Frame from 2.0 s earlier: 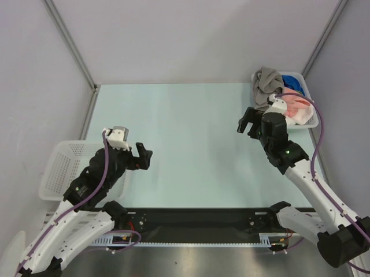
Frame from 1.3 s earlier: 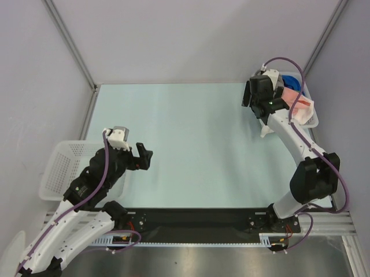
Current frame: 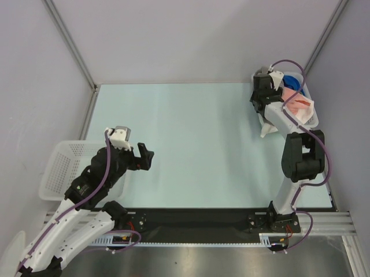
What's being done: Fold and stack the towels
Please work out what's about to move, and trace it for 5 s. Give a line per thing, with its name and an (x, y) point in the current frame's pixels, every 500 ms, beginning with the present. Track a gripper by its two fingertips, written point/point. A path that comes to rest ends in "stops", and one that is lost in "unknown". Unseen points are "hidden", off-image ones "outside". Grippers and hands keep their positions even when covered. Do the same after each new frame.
gray towel: (267, 88) (266, 92) (251, 99) (218, 126) (210, 143) (208, 145) stops
robot's left gripper: (132, 149)/(153, 152) (133, 149)/(153, 152) (136, 147)/(156, 150) (148, 143)/(166, 145) (141, 156)/(158, 151) (146, 168)/(159, 162) (149, 171)/(161, 167) (148, 168)/(159, 165) (150, 163)/(156, 161) (153, 161)/(156, 160) (153, 159)/(158, 157)
robot's right gripper: (259, 98)/(269, 102) (263, 93)/(263, 93) (243, 67)/(243, 67) (216, 79)/(216, 79) (176, 154)/(187, 148) (207, 141)/(213, 139) (214, 154)/(221, 153) (209, 153)/(218, 152) (209, 155)/(219, 154) (210, 154)/(220, 154) (217, 146)/(217, 146)

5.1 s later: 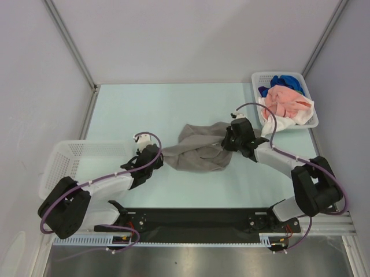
gray towel: (208, 146) (210, 146) (210, 146) (210, 146) (210, 146) (210, 146) (209, 146) (209, 142) (211, 132) (199, 97) (189, 101)
robot's left gripper: (153, 158)/(159, 157) (159, 151)/(167, 149) (159, 152)/(171, 150) (159, 157)/(172, 155) (159, 157)/(172, 155) (161, 157)/(170, 156) (163, 155)/(167, 155) (163, 153)/(163, 153) (157, 124)/(157, 124) (141, 71)/(141, 71) (122, 41)/(122, 41)
robot's right gripper: (223, 144)/(223, 144) (232, 137)/(232, 137) (227, 131)/(230, 132) (224, 142)/(231, 143) (223, 142)/(230, 143) (222, 144)/(232, 144) (225, 140)/(228, 140) (227, 140)/(227, 140) (229, 115)/(229, 115) (237, 56)/(237, 56) (252, 36)/(252, 36)

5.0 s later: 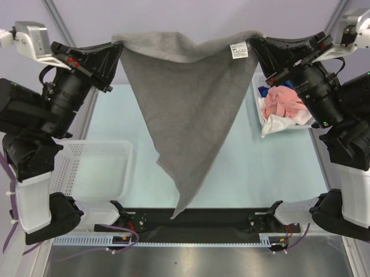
gray towel: (188, 102) (195, 104) (202, 106) (205, 103) (213, 98) (206, 118) (207, 112) (208, 117) (209, 123) (208, 116) (208, 122)
robot's left gripper: (119, 41)/(119, 41) (113, 33)/(113, 33) (153, 32)/(153, 32) (138, 41)/(138, 41) (124, 45)/(124, 45) (153, 24)/(153, 24) (173, 33)/(173, 33) (177, 53)/(177, 53) (179, 91)/(179, 91) (176, 53)/(176, 53) (177, 67)/(177, 67)
robot's right gripper: (253, 36)/(253, 36) (275, 38)/(275, 38) (249, 31)/(249, 31) (272, 33)/(272, 33) (288, 38)/(288, 38) (256, 23)/(256, 23) (240, 35)/(240, 35) (238, 48)/(238, 48) (237, 82)/(237, 82) (239, 53)/(239, 53) (235, 63)/(235, 63)

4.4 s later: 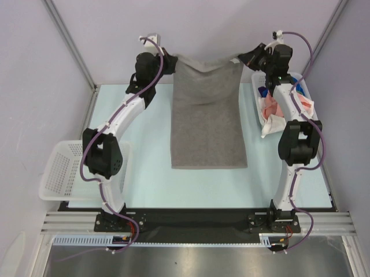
gray towel: (208, 115) (208, 121) (208, 126) (208, 130) (208, 133) (208, 134) (208, 135) stops
robot's left gripper: (176, 58)/(176, 58) (177, 62)/(177, 62) (176, 85)/(176, 85) (180, 115)/(180, 115) (177, 115)/(177, 115) (179, 124)/(179, 124) (176, 130)/(176, 130) (175, 138)/(175, 138) (175, 145)/(175, 145) (175, 147)/(175, 147) (176, 156)/(176, 156)
robot's right gripper: (239, 56)/(239, 56) (236, 59)/(236, 59) (236, 87)/(236, 87) (236, 113)/(236, 113) (238, 119)/(238, 119) (239, 128)/(239, 128) (241, 133)/(241, 133) (242, 138)/(242, 138) (242, 145)/(242, 145) (242, 147)/(242, 147) (244, 153)/(244, 153)

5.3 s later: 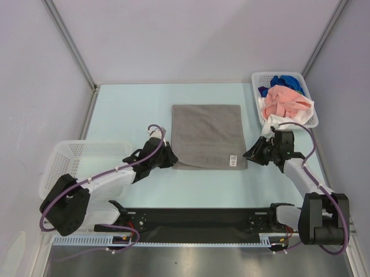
robot's left gripper: (174, 159)/(177, 159) (172, 162)/(177, 162) (172, 163)/(176, 162) (171, 163)/(176, 163) (169, 165)/(175, 164) (168, 131)/(178, 129) (165, 105)/(175, 101) (171, 107)/(180, 104) (171, 110)/(180, 107) (172, 111)/(179, 108) (176, 109)/(177, 109)
robot's right gripper: (244, 155)/(247, 157) (241, 161)/(246, 163) (242, 164)/(246, 166) (246, 163)/(246, 163) (247, 162)/(247, 162) (240, 129)/(249, 132) (239, 97)/(246, 99) (237, 102)/(244, 104) (236, 104)/(243, 106) (234, 108)/(240, 110) (237, 108)/(238, 108)

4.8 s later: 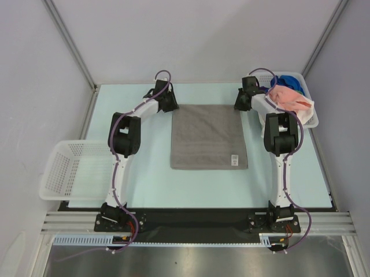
robot's left gripper: (174, 110)/(178, 108) (176, 109)/(177, 109) (173, 108)/(180, 106) (174, 107)/(181, 105) (177, 106)/(177, 106) (176, 103)/(176, 103) (174, 106)/(174, 106) (172, 127)/(175, 126) (174, 130)/(180, 127) (170, 140)/(177, 137) (172, 137)/(177, 134)
robot's right gripper: (236, 108)/(238, 109) (240, 106)/(240, 106) (239, 103)/(245, 105) (236, 107)/(242, 108) (238, 106)/(238, 106) (240, 104)/(240, 104) (243, 106)/(243, 106) (243, 122)/(250, 125) (240, 124)/(249, 128) (239, 129)/(248, 133) (242, 130)/(248, 132)

